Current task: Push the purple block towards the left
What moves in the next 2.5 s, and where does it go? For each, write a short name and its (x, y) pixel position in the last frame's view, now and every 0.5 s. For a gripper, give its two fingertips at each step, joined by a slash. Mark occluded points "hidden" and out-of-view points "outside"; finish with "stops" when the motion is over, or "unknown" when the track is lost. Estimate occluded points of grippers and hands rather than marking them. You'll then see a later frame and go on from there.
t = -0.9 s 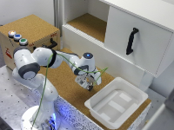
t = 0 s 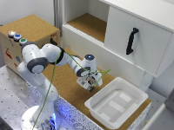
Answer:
gripper: (93, 83)/(93, 83) (91, 80)/(91, 80) (87, 77)/(87, 77) (83, 74)/(83, 74) (78, 72)/(78, 72) (77, 68)/(77, 68)

